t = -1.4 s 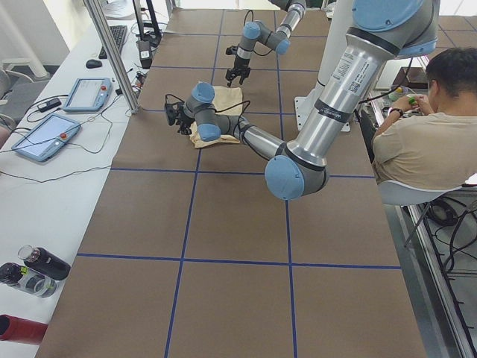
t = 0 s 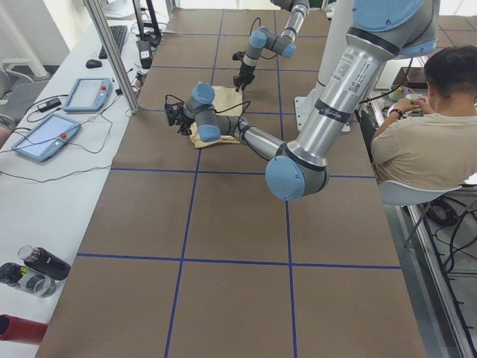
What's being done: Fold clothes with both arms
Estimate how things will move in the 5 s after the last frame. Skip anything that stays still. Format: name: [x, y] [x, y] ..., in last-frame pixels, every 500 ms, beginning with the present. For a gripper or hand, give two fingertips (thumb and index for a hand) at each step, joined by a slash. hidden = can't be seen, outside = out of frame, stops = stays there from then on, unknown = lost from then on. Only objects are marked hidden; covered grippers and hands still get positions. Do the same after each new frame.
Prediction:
pale yellow shirt: [218, 116] [227, 113] [235, 109] [243, 106] [246, 106] [250, 105] stops
hand on the left: [416, 105]/[417, 100] [414, 104]/[414, 98] [413, 102]/[411, 96] [411, 101]/[408, 95] [408, 101]/[405, 96] [406, 101]/[402, 97] [407, 103]/[404, 98] [409, 105]/[407, 100] [411, 107]/[409, 102] [413, 109]/[411, 104] [414, 111]/[413, 106]
hand on the right: [417, 102]/[411, 99] [413, 101]/[407, 98] [408, 100]/[402, 96] [405, 100]/[398, 96] [404, 101]/[396, 97] [402, 103]/[395, 99] [403, 104]/[396, 100] [404, 105]/[397, 101] [405, 105]/[399, 102] outside outside
robot's left gripper: [179, 132]/[177, 125] [180, 131]/[178, 124] [189, 122]/[187, 114] [202, 117]/[198, 102] [220, 123]/[216, 105] [237, 130]/[233, 114] [251, 135]/[248, 124] [252, 138]/[248, 128] [250, 138]/[247, 130] stops
robot's right gripper: [236, 91]/[242, 90] [238, 88]/[238, 88] [256, 82]/[256, 82] [282, 85]/[282, 85] [291, 88]/[293, 86] [272, 80]/[282, 76] [250, 72]/[261, 68] stops

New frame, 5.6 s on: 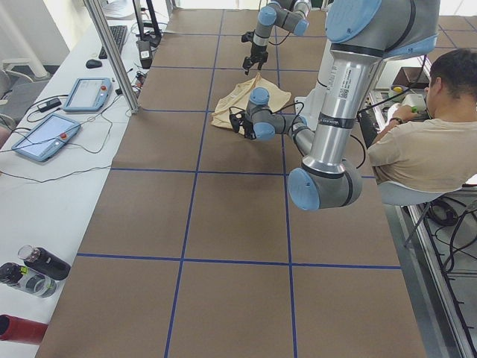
pale yellow shirt: [250, 105] [243, 110] [236, 115] [229, 117] stops
hand on the left: [414, 111]/[414, 107] [411, 109]/[409, 104] [409, 107]/[405, 102] [410, 109]/[406, 104] [410, 110]/[406, 105] [410, 112]/[407, 107] [411, 114]/[408, 110] [412, 117]/[409, 112] [413, 125]/[410, 120] [412, 127]/[409, 122] [413, 115]/[412, 110]
hand on the right: outside outside [400, 104]/[393, 101] [402, 107]/[396, 104] [402, 108]/[396, 106] [403, 110]/[397, 108] [405, 113]/[398, 110] [406, 115]/[399, 112] [406, 122]/[399, 120] [407, 125]/[400, 122] [414, 115]/[410, 111]
robot's left gripper: [245, 137]/[245, 136] [222, 132]/[222, 132] [188, 129]/[188, 128] [181, 130]/[180, 125] [185, 126]/[184, 114] [195, 129]/[194, 116] [202, 134]/[201, 120] stops
robot's right gripper: [247, 75]/[258, 70] [245, 74]/[257, 69] [240, 71]/[252, 67] [230, 75]/[242, 72] [208, 82]/[220, 80] [193, 91]/[203, 87] [193, 96]/[198, 88] [192, 101]/[194, 94] [191, 102]/[192, 96] [190, 104]/[191, 98] [189, 103]/[189, 102]

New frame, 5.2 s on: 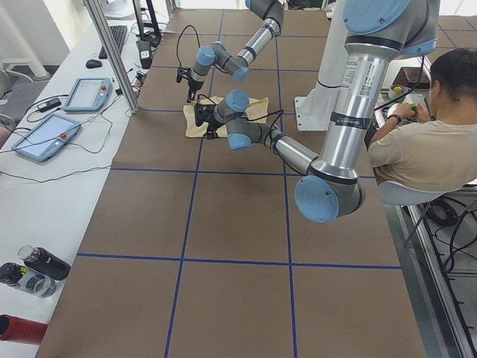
hand on the right: [417, 110]/[414, 105] [412, 108]/[408, 102] [412, 109]/[408, 104] [416, 112]/[413, 108] [417, 114]/[415, 110] [418, 116]/[415, 111] [418, 117]/[416, 112] [418, 117]/[416, 112] [417, 118]/[415, 112] [413, 121]/[413, 114] [410, 123]/[412, 114]
robot's right gripper: [188, 102]/[188, 102] [186, 98]/[186, 97] [188, 96]/[188, 96] [188, 97]/[189, 91] [212, 88]/[215, 84] [241, 89]/[248, 87] [256, 95]/[263, 95] [258, 99]/[265, 98] [257, 100]/[264, 99] [256, 103]/[263, 102] [257, 103]/[260, 103]

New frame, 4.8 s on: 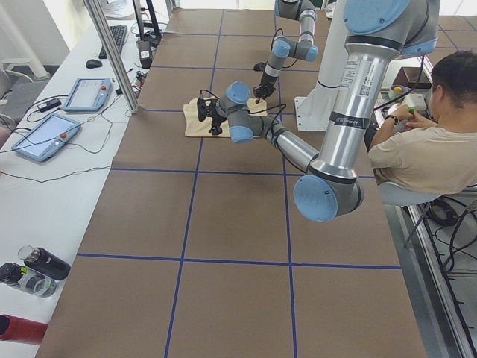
hand on the right: [408, 124]/[411, 115] [411, 121]/[413, 113] [415, 118]/[415, 112] stops
robot's left gripper: [210, 132]/[209, 117] [210, 131]/[209, 116] [211, 128]/[210, 113] [220, 121]/[216, 107] [245, 120]/[238, 108] [261, 130]/[253, 120] [268, 132]/[261, 124] [271, 134]/[264, 126] [271, 133]/[266, 128] [269, 126]/[268, 126] [271, 113]/[271, 112]
robot's right gripper: [256, 103]/[262, 103] [258, 102]/[259, 102] [260, 98]/[261, 98] [261, 98]/[262, 98] [263, 98]/[264, 98] [264, 97]/[264, 97] [264, 98]/[264, 97] [264, 98]/[264, 98] [264, 97]/[264, 97] [264, 96]/[264, 96] [265, 90]/[266, 90]

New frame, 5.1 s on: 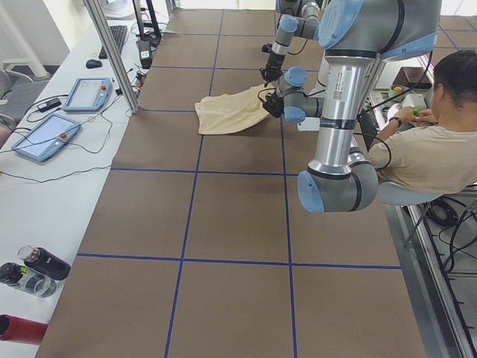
pale yellow shirt: [232, 111] [233, 111] [231, 113] [226, 115] [222, 116] [218, 116] stops
hand on the right: [417, 119]/[417, 113] [417, 119]/[417, 113] [416, 118]/[416, 112] [415, 118]/[415, 112] [416, 117]/[416, 112] [417, 117]/[417, 112] [417, 114]/[415, 107] [417, 112]/[414, 102] outside outside outside
robot's left gripper: [272, 111]/[272, 110] [270, 100]/[270, 100] [244, 102]/[243, 101] [223, 109]/[223, 109] [212, 118]/[212, 117] [203, 122]/[203, 122] [190, 122]/[188, 120] [178, 128]/[171, 121] [179, 131]/[174, 122] [186, 155]/[188, 138] [172, 217]/[187, 197]
robot's right gripper: [265, 88]/[266, 88] [262, 77]/[263, 78] [239, 81]/[240, 81] [224, 89]/[225, 89] [216, 95]/[216, 95] [210, 95]/[211, 95] [193, 95]/[202, 95] [181, 85]/[196, 84] [181, 70]/[194, 66] [190, 38]/[196, 33] [208, 11]/[209, 5]

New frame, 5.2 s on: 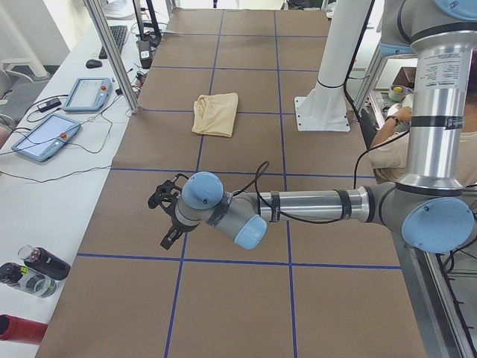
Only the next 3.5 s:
robot's left gripper: [169, 241]/[187, 220] [170, 251]/[188, 227] [171, 246]/[189, 222] [168, 245]/[186, 222] [169, 236]/[187, 214] [178, 225]/[191, 202] [192, 223]/[203, 200] [193, 223]/[204, 199]
robot's right gripper: [215, 9]/[214, 3] [221, 8]/[219, 1] [222, 9]/[221, 2] [223, 9]/[222, 3] [227, 9]/[226, 3] [228, 10]/[227, 3] stops

